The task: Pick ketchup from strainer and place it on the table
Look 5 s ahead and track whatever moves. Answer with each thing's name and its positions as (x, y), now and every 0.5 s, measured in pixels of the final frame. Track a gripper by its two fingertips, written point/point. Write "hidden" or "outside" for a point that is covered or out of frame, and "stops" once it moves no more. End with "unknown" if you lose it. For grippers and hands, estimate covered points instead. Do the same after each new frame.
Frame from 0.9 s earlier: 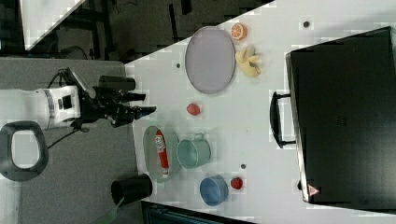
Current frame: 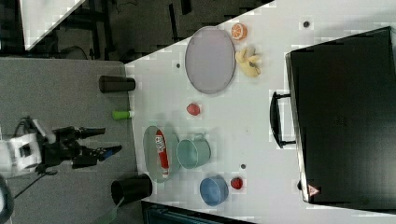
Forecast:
red ketchup bottle: (163, 152) (163, 152) (163, 152) (163, 152) (163, 152) (163, 151) (152, 153) (136, 156) (127, 155) (155, 131) (182, 108)
black robot gripper: (105, 131)/(121, 148) (114, 146)/(124, 153) (124, 160)/(129, 158) (148, 159)/(152, 157) (164, 156)/(168, 155) (164, 152)/(168, 150) (154, 152)/(158, 151) (139, 155)/(143, 154) (131, 154)/(135, 153) (160, 132)/(164, 131) (188, 109)/(193, 109)

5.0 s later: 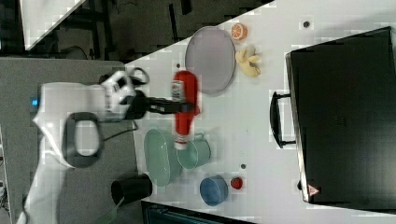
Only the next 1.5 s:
red ketchup bottle: (184, 106) (203, 114) (221, 122) (231, 127)
black robot gripper: (191, 108)/(195, 107) (209, 116)/(213, 115) (227, 124)/(231, 123) (237, 129)/(241, 127)

